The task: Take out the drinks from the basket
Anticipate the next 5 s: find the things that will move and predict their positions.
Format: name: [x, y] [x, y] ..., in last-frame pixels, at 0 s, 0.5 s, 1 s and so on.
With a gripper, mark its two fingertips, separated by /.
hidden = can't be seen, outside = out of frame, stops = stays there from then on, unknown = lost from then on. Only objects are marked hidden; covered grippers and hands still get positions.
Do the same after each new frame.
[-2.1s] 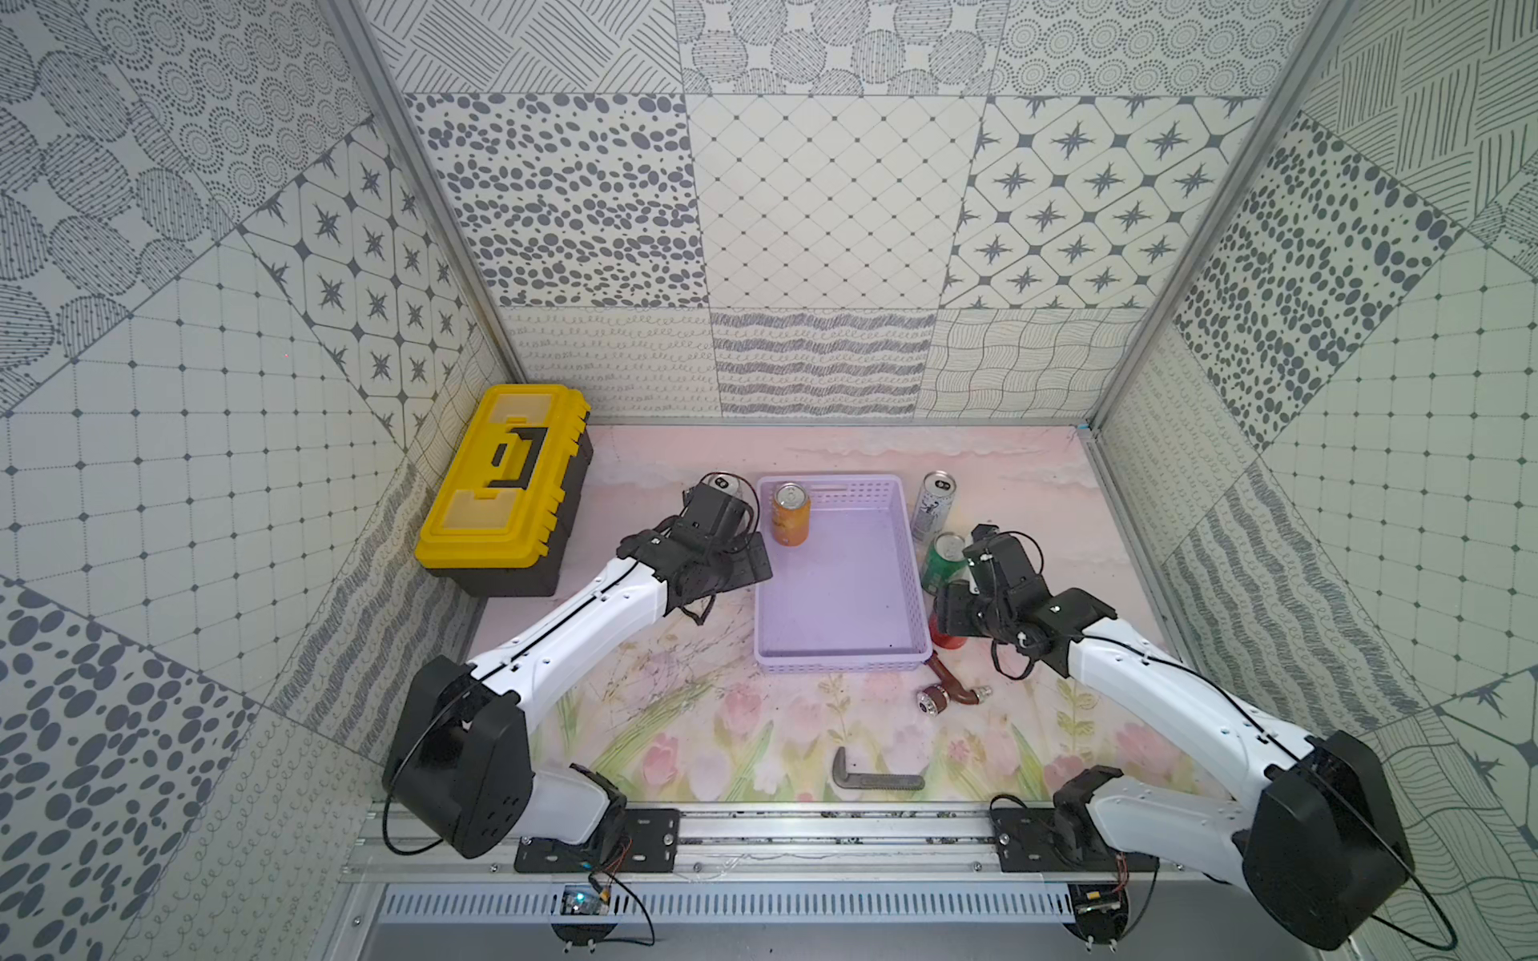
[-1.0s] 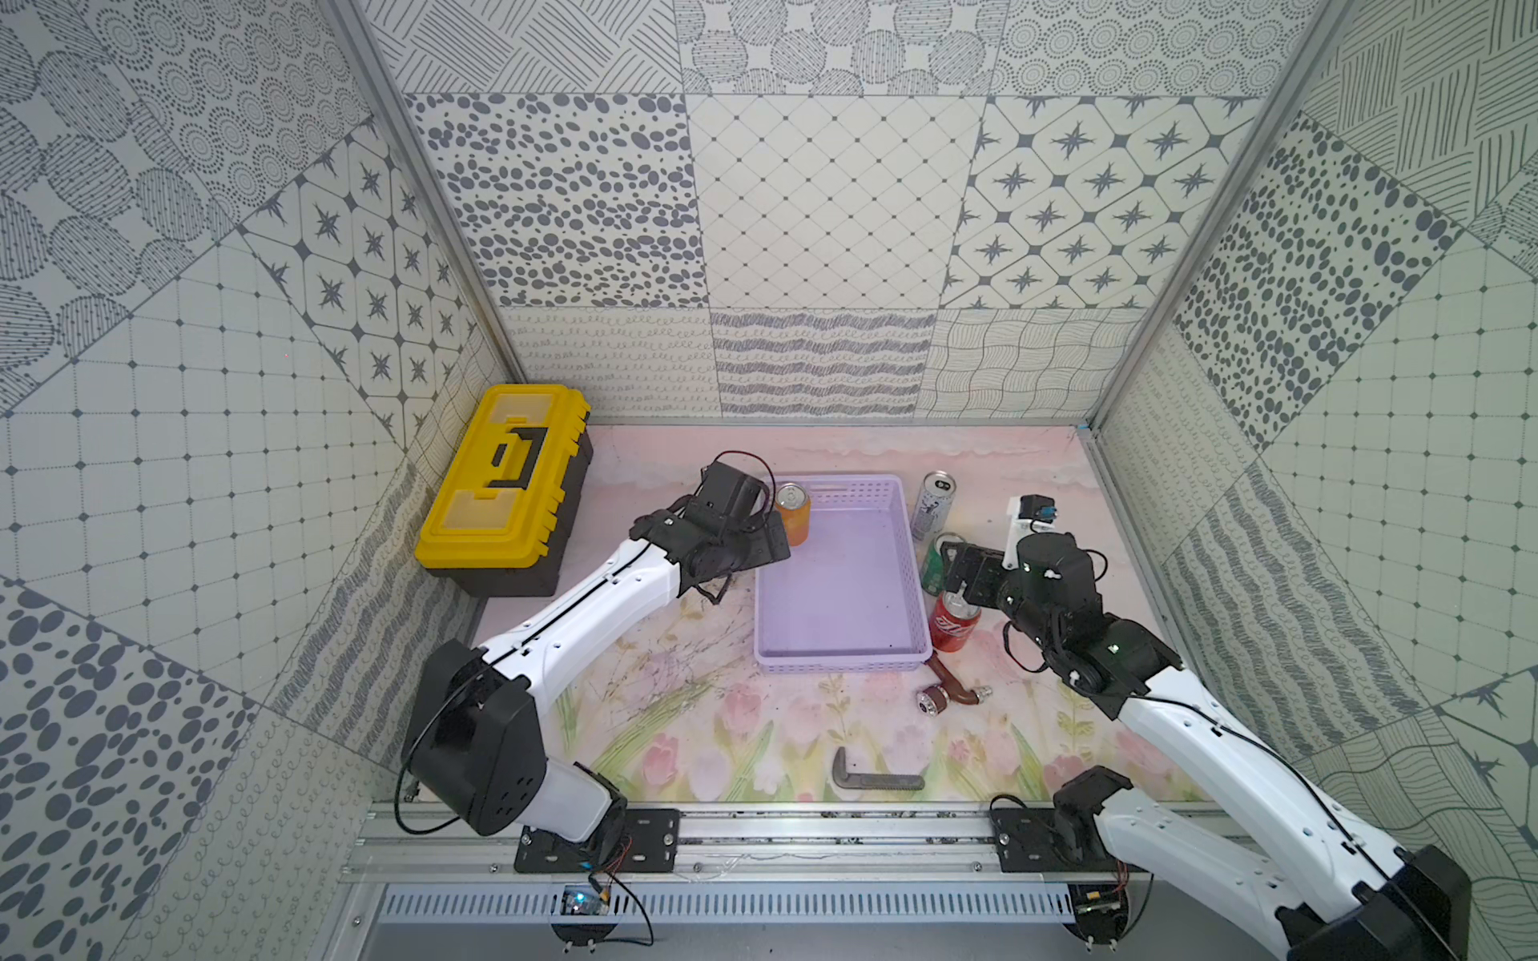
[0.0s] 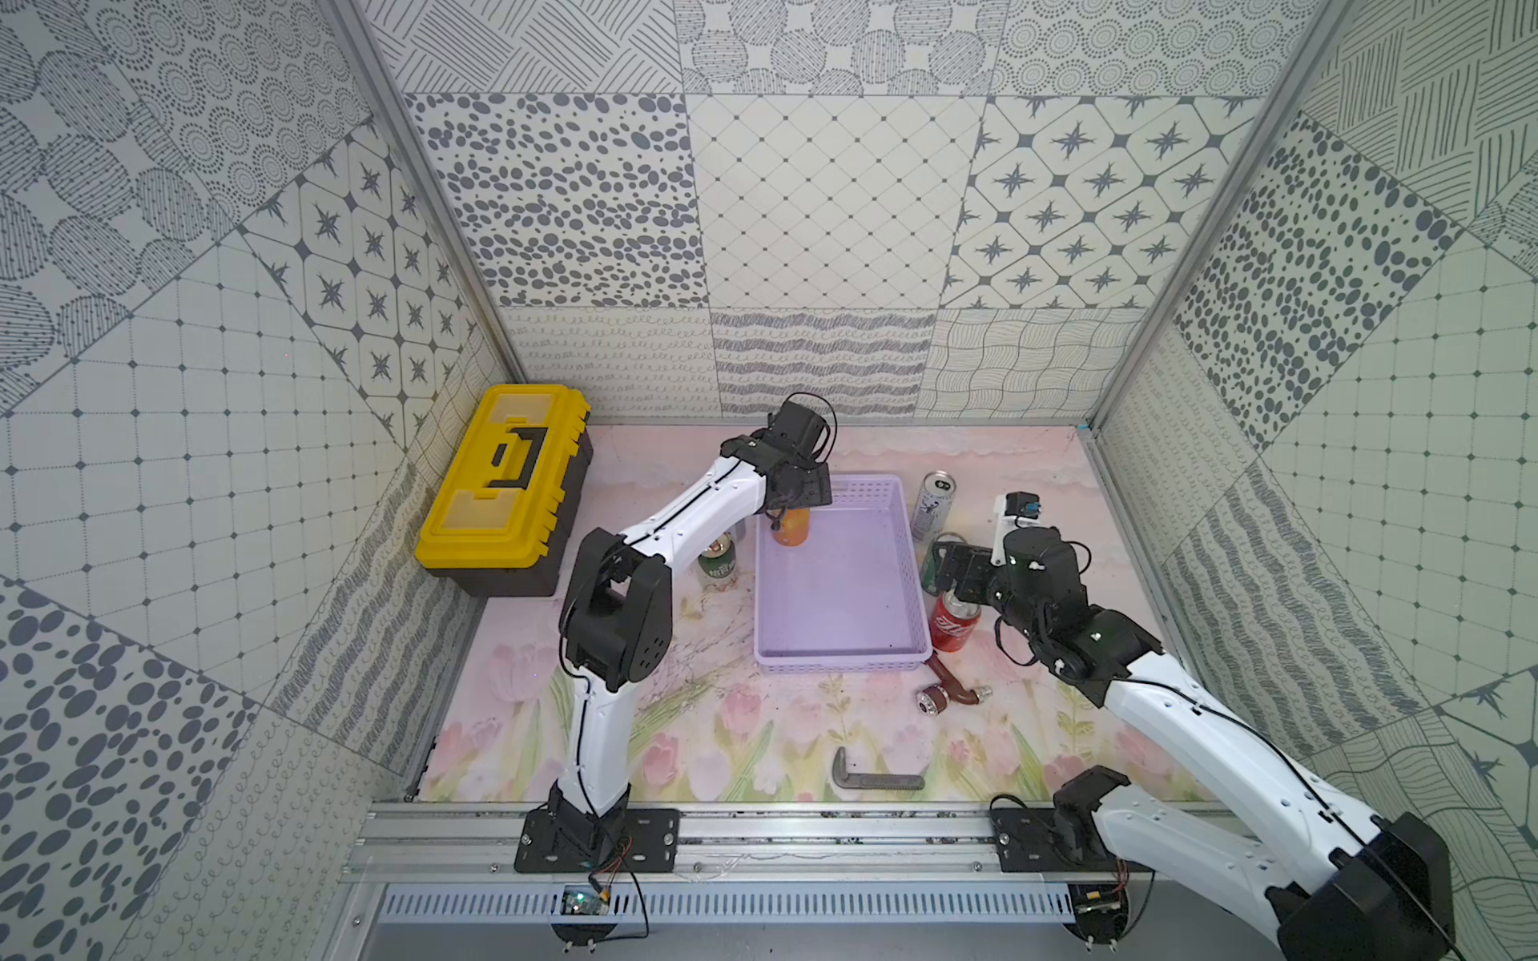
orange soda can: [791, 514] [791, 513] [791, 508] [793, 509] [764, 562] [716, 605] [716, 632] stops
robot's left gripper: [772, 497]/[821, 491] [771, 505]/[814, 500] [773, 504]/[812, 500] [772, 499]/[815, 495] [737, 548]/[784, 546] [687, 592]/[736, 586] [690, 618]/[736, 611] [695, 620]/[739, 611] [697, 617]/[743, 606] [691, 614]/[752, 597] [685, 582]/[748, 563]

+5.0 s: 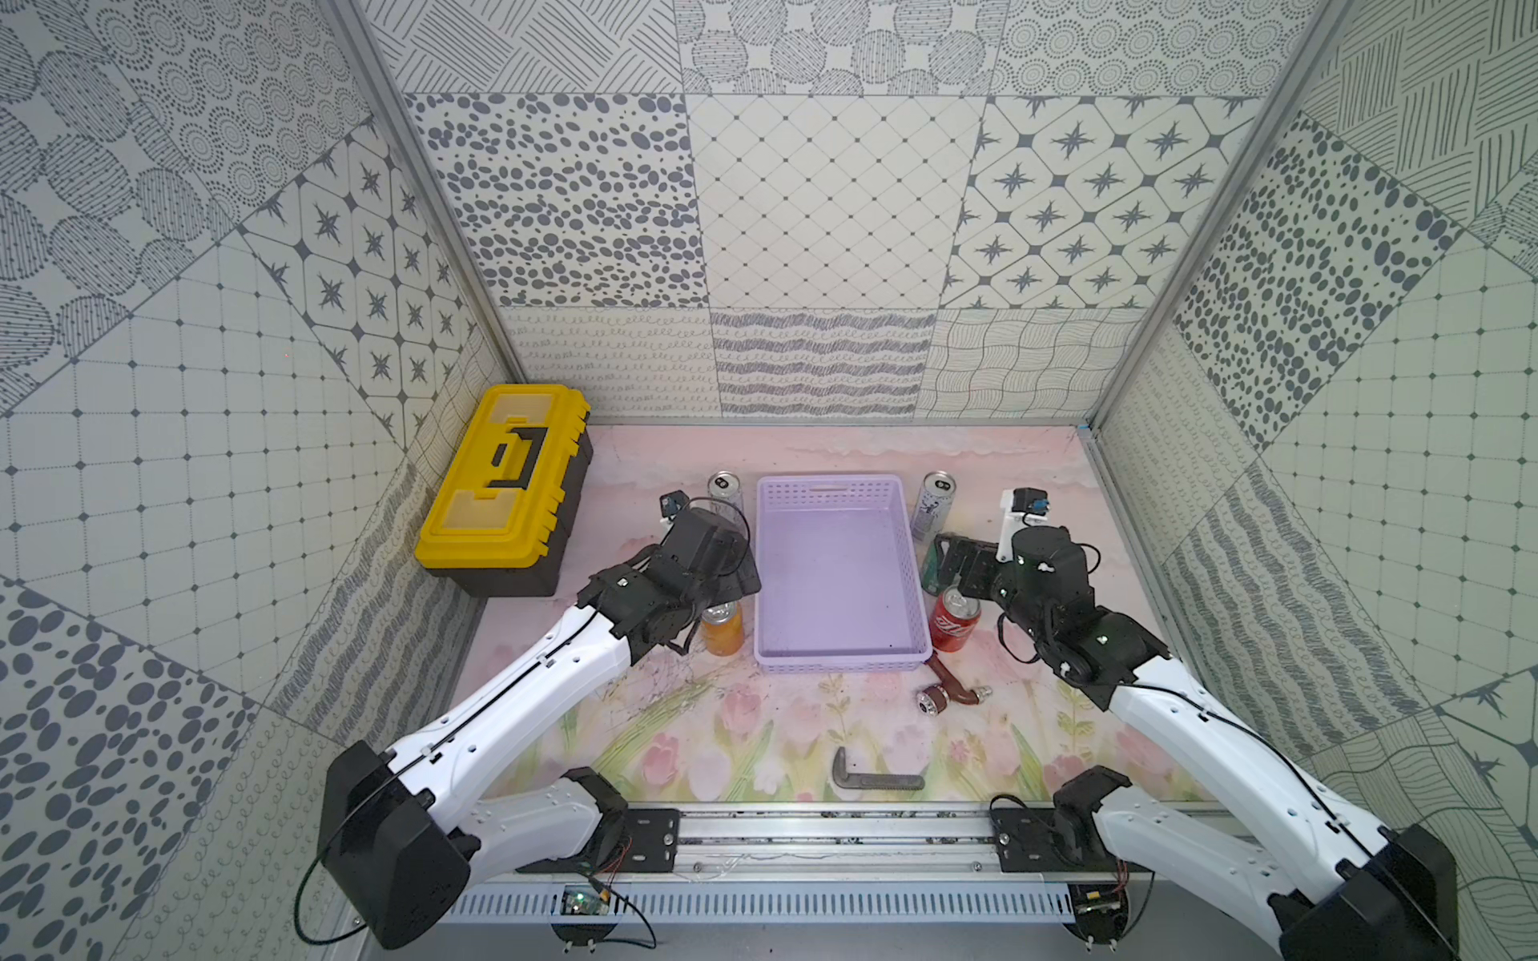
robot's left gripper: [684, 579]/[747, 560] [655, 548]/[715, 523] [654, 524]/[714, 509] [609, 522]/[668, 509] [612, 560]/[669, 553] stops
robot's right gripper: [937, 538]/[994, 548] [944, 534]/[1002, 546] [950, 533]/[1007, 547] [953, 533]/[1009, 548] [955, 531]/[1010, 546] [955, 534]/[1010, 549] [965, 530]/[1020, 548] [976, 518]/[1033, 540] [1020, 517]/[1079, 536] [999, 537]/[1056, 547] [992, 545]/[1049, 552]

